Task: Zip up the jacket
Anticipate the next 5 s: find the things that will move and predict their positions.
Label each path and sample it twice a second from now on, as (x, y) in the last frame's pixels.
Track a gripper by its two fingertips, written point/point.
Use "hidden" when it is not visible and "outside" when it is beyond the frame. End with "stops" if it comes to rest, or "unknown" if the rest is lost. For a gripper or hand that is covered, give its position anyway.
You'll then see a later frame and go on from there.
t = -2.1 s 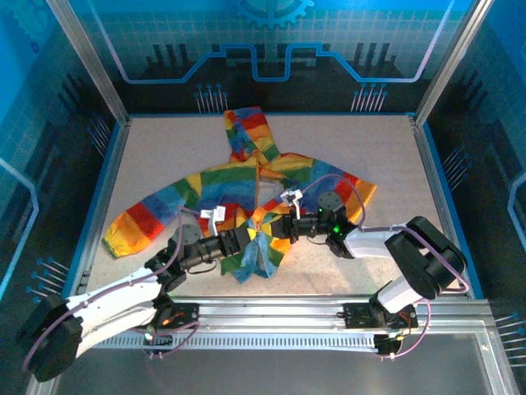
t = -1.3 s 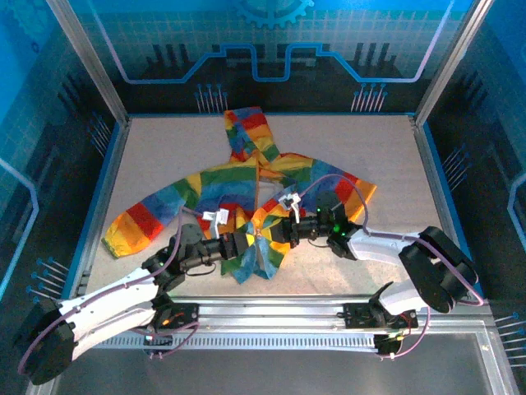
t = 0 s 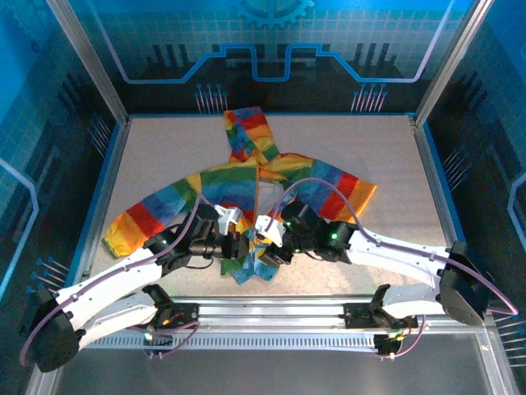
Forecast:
robot's left gripper: (252, 246)/(252, 246) (250, 247)/(250, 247) (249, 248)/(249, 248) (250, 246)/(250, 246) (251, 248)/(251, 248) (249, 248)/(249, 248) (246, 252)/(246, 252) (245, 256)/(245, 256) (235, 255)/(247, 259) (237, 254)/(248, 253) (243, 252)/(243, 252)
robot's right gripper: (259, 254)/(263, 241) (257, 251)/(259, 245) (259, 251)/(260, 247) (260, 252)/(264, 241) (260, 248)/(262, 241) (261, 244)/(261, 244) (260, 248)/(260, 248) (258, 252)/(258, 251) stops

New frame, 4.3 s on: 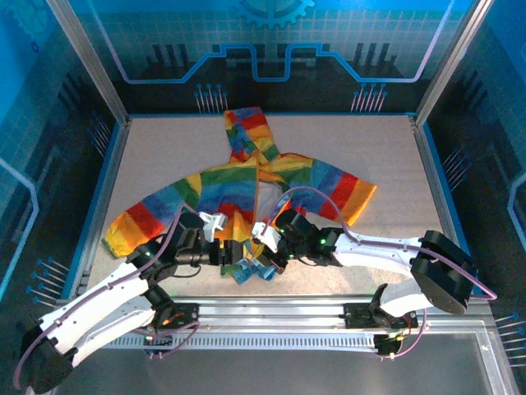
robot's left gripper: (233, 250)/(245, 251) (244, 252)/(247, 251) (242, 251)/(242, 251) (242, 255)/(242, 255) (234, 257)/(246, 258) (241, 259)/(241, 259) (236, 262)/(237, 262) (233, 266)/(233, 266) (233, 263)/(233, 263) stops
robot's right gripper: (257, 257)/(257, 256) (257, 257)/(257, 256) (257, 252)/(257, 251) (260, 251)/(260, 251) (257, 251)/(257, 251) (260, 248)/(260, 248) (257, 243)/(257, 243) (259, 235)/(260, 235) (251, 252)/(253, 234) (248, 253)/(248, 237) (249, 248)/(249, 245)

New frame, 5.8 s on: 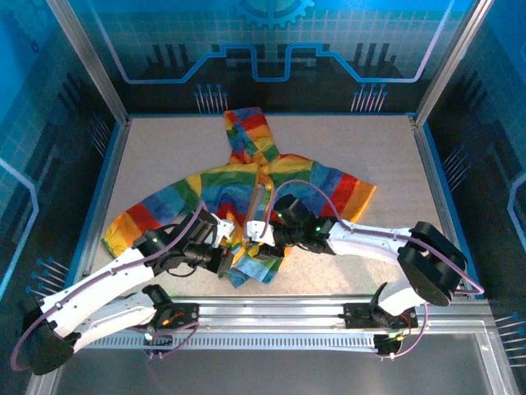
robot's left gripper: (232, 261)/(232, 261) (232, 261)/(232, 261) (231, 262)/(232, 262) (231, 261)/(232, 261) (231, 262)/(231, 262) (231, 259)/(231, 259) (228, 261)/(229, 262) (244, 245)/(244, 245) (247, 257)/(247, 257) (231, 283)/(231, 283) (233, 283)/(234, 283)
robot's right gripper: (250, 252)/(250, 242) (250, 248)/(250, 245) (251, 249)/(251, 241) (248, 247)/(247, 240) (248, 244)/(248, 243) (251, 236)/(251, 235) (256, 227)/(256, 227) (263, 235)/(265, 225) (288, 228)/(295, 222) (255, 227)/(261, 224) (251, 251)/(256, 245)

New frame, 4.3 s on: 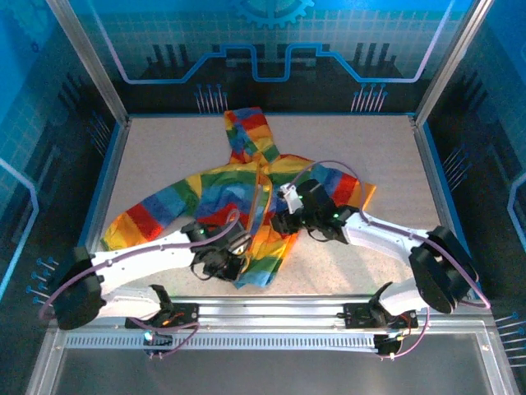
robot's left gripper: (233, 276)/(233, 276) (233, 284)/(233, 284) (233, 283)/(234, 283) (232, 281)/(232, 281) (228, 278)/(228, 278) (223, 283)/(224, 283) (224, 282)/(224, 282) (221, 281)/(222, 281) (221, 274)/(221, 274) stops
robot's right gripper: (272, 221)/(278, 218) (243, 244)/(248, 240) (259, 256)/(261, 245) (251, 272)/(250, 260) (247, 264)/(247, 259) (247, 266)/(246, 256) (244, 266)/(243, 256) (244, 259)/(244, 259) (242, 248)/(242, 248) (241, 252)/(241, 249) (243, 246)/(245, 238)

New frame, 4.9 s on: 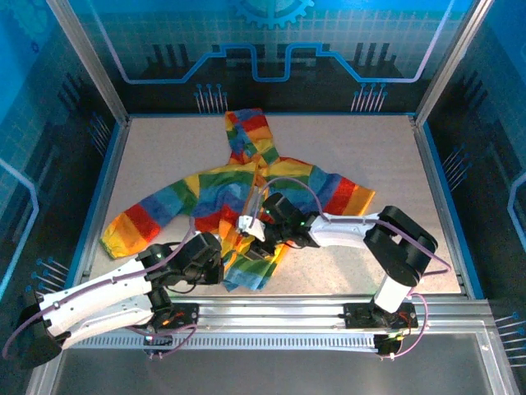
robot's right gripper: (243, 253)/(244, 243) (239, 232)/(245, 228) (234, 244)/(243, 239) (234, 252)/(244, 247) (232, 256)/(243, 250) (234, 256)/(243, 251) (238, 255)/(241, 254) (240, 251)/(240, 250) (233, 240)/(233, 240) (231, 239)/(232, 239) (234, 246)/(236, 245)

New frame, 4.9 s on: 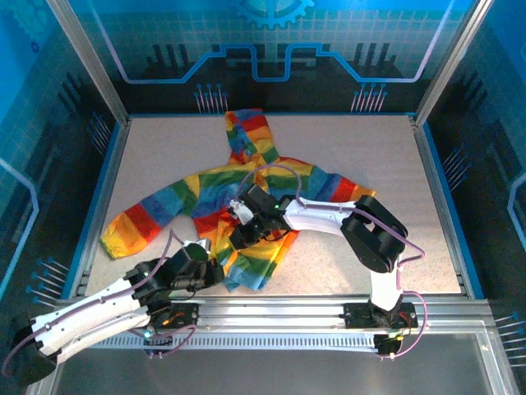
robot's left gripper: (223, 274)/(223, 274) (220, 280)/(220, 280) (220, 280)/(220, 280) (219, 281)/(219, 281) (219, 281)/(219, 281) (219, 281)/(220, 281) (220, 281)/(220, 280) (221, 276)/(221, 276) (222, 270)/(222, 270) (216, 278)/(216, 278) (212, 278)/(213, 278)
robot's right gripper: (234, 245)/(235, 244) (237, 239)/(241, 238) (233, 240)/(239, 238) (228, 249)/(235, 245) (228, 255)/(236, 250) (230, 256)/(236, 252) (234, 254)/(235, 254) (236, 248)/(236, 247) (234, 238)/(234, 238) (261, 205)/(262, 205) (249, 227)/(254, 221)

